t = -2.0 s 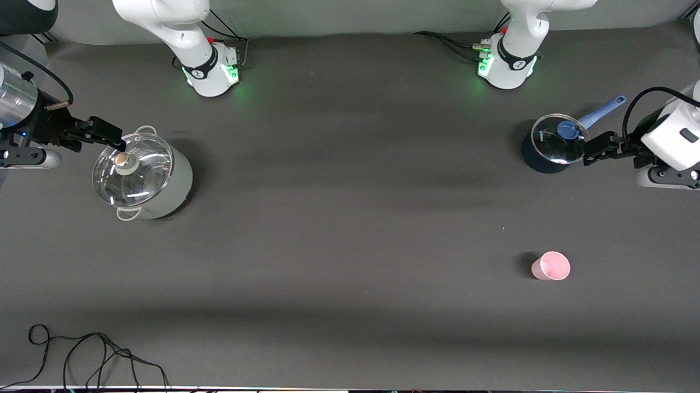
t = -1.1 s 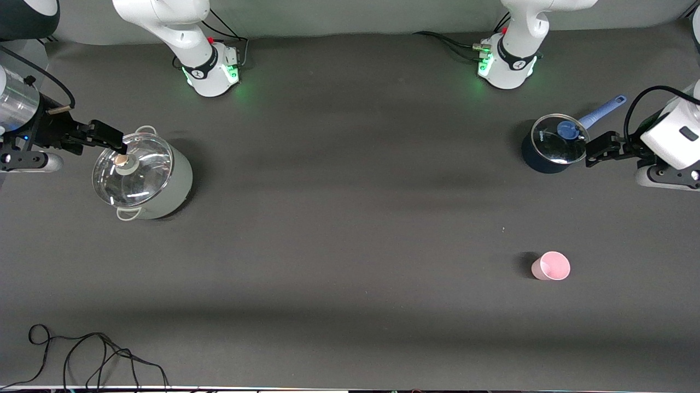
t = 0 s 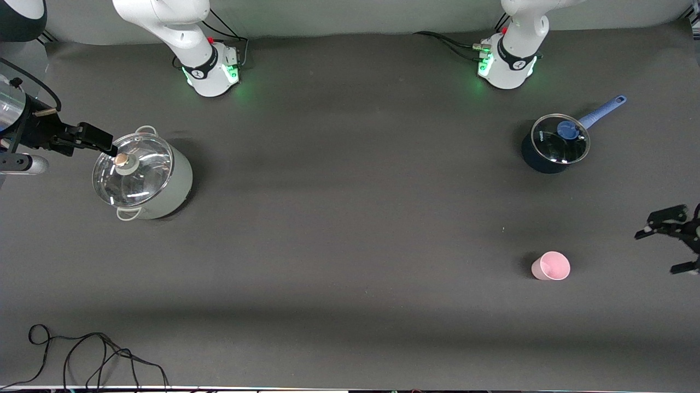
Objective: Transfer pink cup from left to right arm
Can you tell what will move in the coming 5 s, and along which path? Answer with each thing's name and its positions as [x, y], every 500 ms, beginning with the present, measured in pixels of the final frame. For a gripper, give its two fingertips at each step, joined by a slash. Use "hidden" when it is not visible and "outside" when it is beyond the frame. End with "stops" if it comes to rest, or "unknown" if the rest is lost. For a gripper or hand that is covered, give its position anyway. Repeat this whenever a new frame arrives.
pink cup: [550, 266] [550, 266] [550, 266] [550, 266] [550, 266] [550, 266] [551, 268] [539, 270] [483, 265] [401, 200] [348, 150]
robot's left gripper: [636, 238]/[669, 269] [616, 246]/[637, 278] [585, 247]/[605, 275] [563, 247]/[583, 274] [547, 251]/[567, 277] [535, 258]/[555, 284] [533, 266]/[547, 284] [529, 272]/[544, 290] [464, 264]/[482, 283] [381, 198]/[398, 221] [332, 149]/[348, 173]
robot's right gripper: [74, 152]/[114, 153] [73, 152]/[113, 153] [73, 152]/[113, 153] [73, 152]/[114, 153] [74, 152]/[114, 153] [74, 152]/[114, 153] [73, 152]/[113, 153] [72, 152]/[112, 153] [72, 152]/[112, 153] [69, 152]/[109, 154] [89, 142]/[117, 159]

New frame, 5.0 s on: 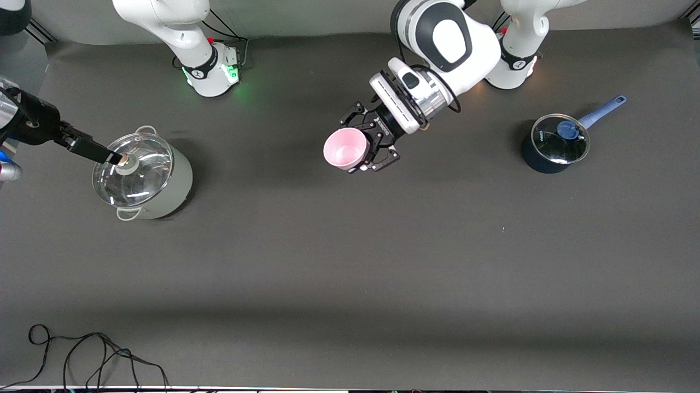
pink cup: [347, 150] [348, 152] [348, 152] [349, 153] [349, 155] [350, 158] [351, 158] [352, 159] [352, 160] [350, 162] [295, 163]
robot's left gripper: [332, 149]/[348, 173] [333, 152]/[350, 176] [332, 152]/[349, 175] [333, 153]/[350, 176] [334, 154]/[351, 178] [334, 156]/[351, 179] [335, 158]/[353, 181] [336, 158]/[353, 181] [337, 153]/[362, 186] [341, 159]/[367, 191] [366, 183]/[394, 210]
robot's right gripper: [90, 142]/[118, 159] [121, 111]/[129, 143] [189, 89]/[194, 129] [264, 89]/[283, 123] [307, 99]/[332, 129] [329, 119]/[353, 148] [338, 132]/[353, 152] [344, 144]/[345, 146] [343, 145]/[344, 146] [341, 147]/[342, 148] [289, 156]/[291, 157]

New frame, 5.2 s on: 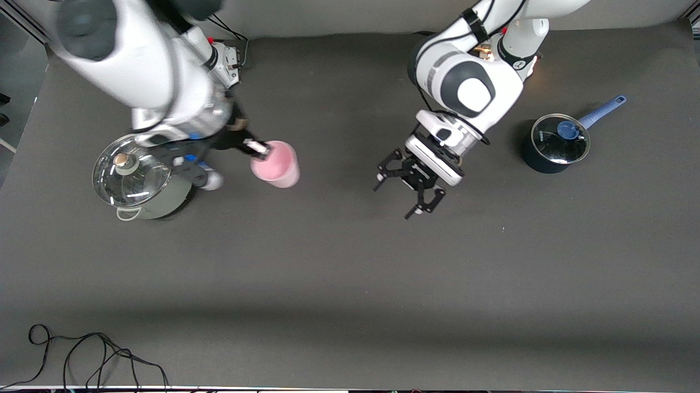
pink cup: [276, 164] [190, 171] [161, 192] [177, 211] [192, 220] [201, 223] stops
robot's left gripper: [376, 192]/[405, 218] [400, 209]/[430, 232] [400, 207]/[431, 229] [417, 219]/[448, 237] [444, 239]/[472, 245] [457, 256]/[469, 254] [454, 260]/[457, 254] [465, 235]/[480, 230] [515, 203]/[546, 202] [562, 187]/[602, 184] [568, 175]/[610, 173]
robot's right gripper: [259, 155]/[260, 156] [161, 164]/[163, 164] [136, 194]/[138, 194] [161, 208]/[163, 208] [178, 218]/[179, 219] [194, 222]/[196, 222] [188, 223]/[199, 224] [132, 202]/[163, 205] [71, 152]/[110, 154] stops

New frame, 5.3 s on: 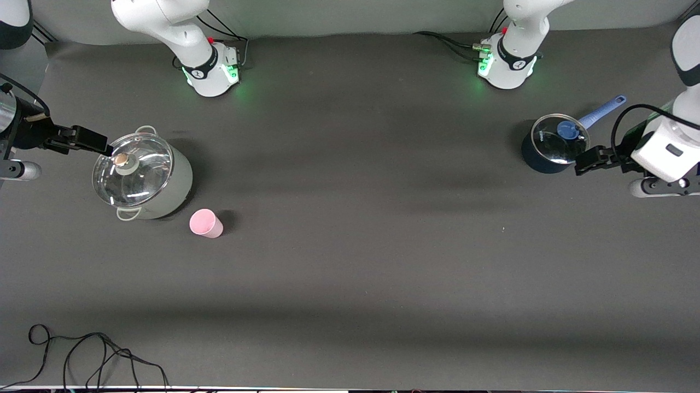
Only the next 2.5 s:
robot's left gripper: [578, 171]/[620, 169] [575, 168]/[619, 167] [584, 160]/[629, 162] stops

